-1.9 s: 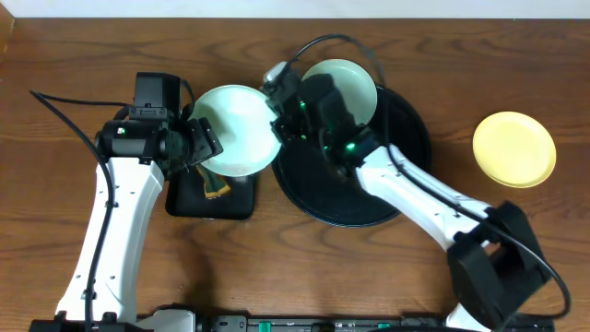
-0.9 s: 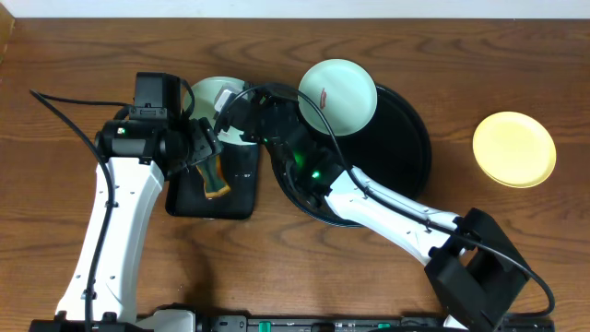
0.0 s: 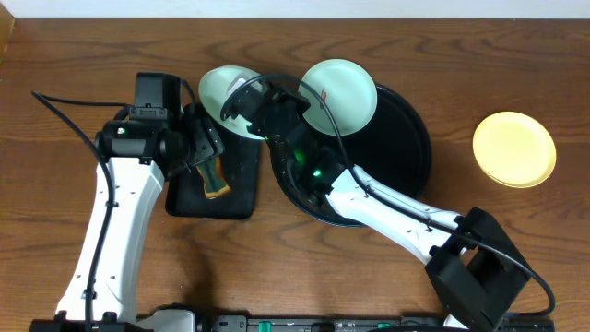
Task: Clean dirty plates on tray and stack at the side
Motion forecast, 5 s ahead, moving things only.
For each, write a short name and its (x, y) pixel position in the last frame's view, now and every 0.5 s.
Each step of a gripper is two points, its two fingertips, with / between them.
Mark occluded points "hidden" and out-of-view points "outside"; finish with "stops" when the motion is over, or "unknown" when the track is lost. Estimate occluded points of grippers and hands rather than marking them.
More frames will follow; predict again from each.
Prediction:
pale green plate: (237, 102) (253, 105) (258, 108) (258, 110) (258, 109) (260, 112) (258, 115) (257, 116) (260, 117) (262, 121) (244, 141)
green and yellow sponge: (213, 177) (214, 178) (220, 177) (231, 162) (245, 139) (254, 142) (250, 148) (248, 147) (251, 134) (252, 134) (240, 136)
black rectangular tray: (214, 161) (214, 161) (219, 159) (225, 157) stops
robot's left gripper: (176, 158)/(214, 143) (201, 163)/(223, 153) (218, 174)/(221, 173) (235, 155)/(236, 154) (244, 135)/(245, 134) (251, 141)/(252, 140) (239, 163)/(240, 162) (245, 129)/(246, 128) (248, 126)/(250, 126) (250, 134)/(251, 134) (232, 138)/(233, 137)
robot's right gripper: (264, 80)/(264, 80) (292, 84)/(292, 84) (290, 89)/(290, 89) (293, 87)/(293, 87) (290, 88)/(290, 88) (285, 91)/(285, 91) (283, 92)/(283, 92) stops

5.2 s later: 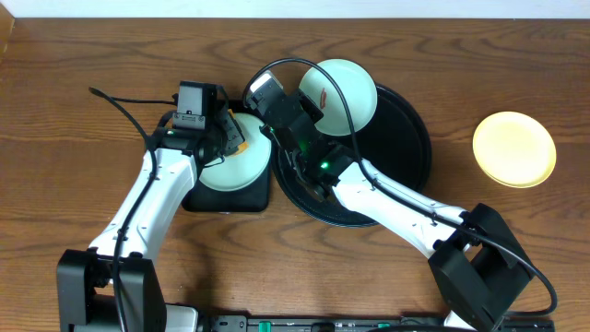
pale green plate: (232, 152) (232, 153) (233, 153) (233, 153) (233, 154) (233, 154) (233, 155) (243, 155) (268, 126) hidden hidden
pale green plate: (337, 97) (337, 97) (337, 97) (337, 97) (337, 97) (337, 97) (337, 97) (341, 97) (349, 96) stops
green and yellow sponge: (232, 136) (230, 137) (223, 147) (217, 156) (218, 159) (219, 161) (220, 164) (234, 166) (261, 137) hidden hidden
black rectangular tray: (227, 156) (227, 156) (227, 156) (227, 156) (227, 156) (227, 156) (227, 156) (236, 161) (242, 158) stops
robot's left gripper: (227, 134)/(228, 133) (223, 137)/(224, 136) (210, 150)/(211, 149) (211, 153)/(212, 153) (208, 152)/(211, 151) (207, 153)/(211, 152) (206, 154)/(212, 152) (206, 155)/(219, 151) (210, 154)/(230, 147) (209, 155)/(231, 147) (210, 148)/(232, 139)
robot's right gripper: (280, 93)/(280, 93) (284, 120)/(296, 112) (271, 140)/(277, 136) (256, 115)/(264, 108) (260, 133)/(269, 125) (256, 136)/(265, 127) (261, 132)/(262, 131) (270, 126)/(270, 126) (287, 96)/(287, 96) (274, 97)/(274, 97) (277, 85)/(277, 85)

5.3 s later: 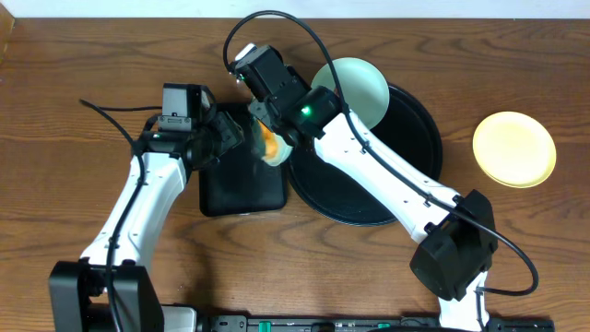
pale green plate: (273, 128) (255, 148) (255, 148) (255, 148) (258, 153) (269, 151) (275, 136) (266, 123) (258, 109) (257, 102) (258, 100)
green and yellow sponge: (264, 139) (233, 149) (235, 148) (236, 147) (237, 149) (230, 146) (220, 155) (222, 170) (223, 176) stops
robot's left gripper: (220, 141)/(241, 130) (237, 143)/(254, 132) (220, 143)/(238, 138) (223, 150)/(238, 148) (233, 151)/(235, 150) (225, 147)/(227, 147) (214, 156)/(216, 156) (202, 168)/(226, 162) (179, 162)/(212, 150) stops
robot's right gripper: (274, 89)/(274, 89) (279, 98)/(286, 92) (292, 128)/(308, 123) (288, 142)/(303, 136) (293, 144)/(294, 144) (302, 131)/(302, 131) (308, 113)/(308, 113) (297, 93)/(297, 93) (287, 89)/(287, 89) (271, 87)/(271, 87) (273, 81)/(273, 81)

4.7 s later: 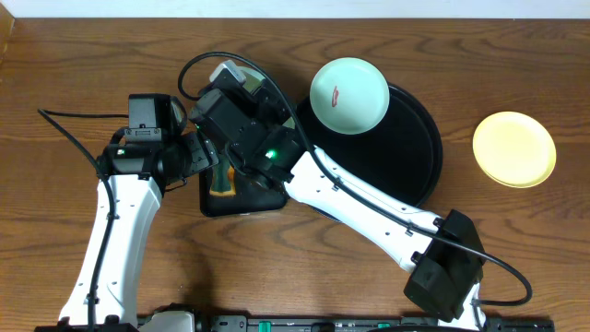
pale green plate: (258, 101) (258, 99) (258, 121) (358, 58) (500, 95) (513, 140) (515, 149) stops
pale green plate: (349, 96) (349, 96) (349, 96) (349, 96) (349, 96) (349, 96) (349, 96) (349, 96) (350, 100) (352, 119) (354, 138)
robot's right gripper: (273, 85)/(273, 85) (273, 81)/(273, 81) (291, 93)/(291, 93) (418, 59)/(418, 59) (547, 120)/(547, 120) (552, 162)/(560, 173) (548, 98)/(566, 114) (409, 91)/(433, 91) (380, 104)/(400, 103) (387, 119)/(387, 119) (388, 142)/(405, 147)

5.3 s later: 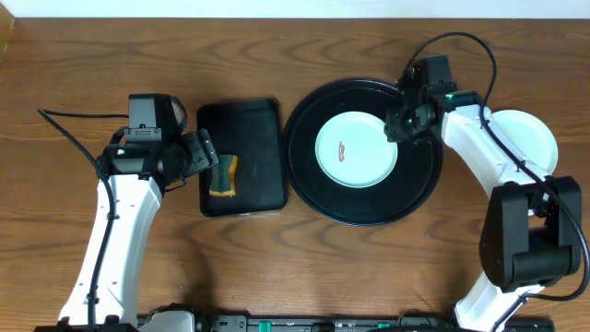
green and yellow sponge: (223, 176) (223, 176) (223, 176) (224, 177) (224, 180) (223, 184) (225, 186) (228, 187) (237, 180) (277, 140) (324, 132)
robot's left gripper: (176, 162)/(212, 150) (200, 163)/(232, 153) (209, 170)/(249, 166) (223, 168)/(243, 166) (222, 176)/(241, 175) (222, 178)/(238, 177) (229, 177)/(254, 175) (217, 180)/(240, 178) (230, 185)/(232, 184) (254, 136)/(256, 136) (333, 133)/(335, 133)
robot's right gripper: (386, 130)/(404, 129) (391, 145)/(394, 144) (392, 144)/(392, 144) stops

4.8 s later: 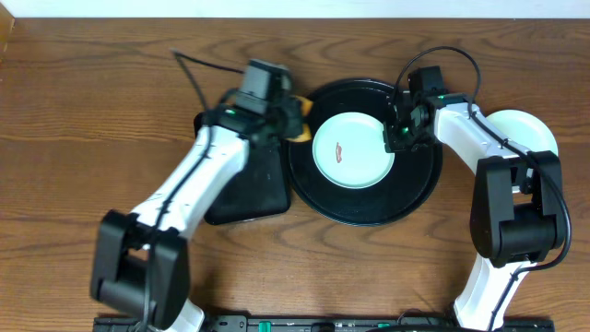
pale green plate: (353, 150) (352, 151) (349, 152) (348, 152) (348, 152) (344, 151) (345, 156) (346, 158) (346, 153) (314, 135) (261, 138)
green and yellow sponge: (298, 119) (345, 145) (342, 151) (328, 148) (335, 162) (330, 150) (292, 131) (249, 165) stops
robot's left gripper: (300, 117)/(301, 117) (351, 144)/(352, 144) (332, 149)/(334, 149) (338, 140)/(340, 140) (353, 162)/(355, 162) (307, 146)/(308, 146) (283, 121)/(285, 121) (233, 159)/(246, 158) (210, 151)/(242, 143) (176, 149)/(216, 135) (177, 149)/(217, 135)
robot's right gripper: (389, 144)/(389, 144) (388, 147)/(388, 147) (386, 149)/(386, 149) (386, 150)/(386, 150) (386, 150)/(386, 150) (382, 151)/(382, 151) (383, 151)/(383, 151) (383, 151)/(383, 151) (381, 143)/(381, 143) (350, 112)/(350, 112) (288, 107)/(288, 107)

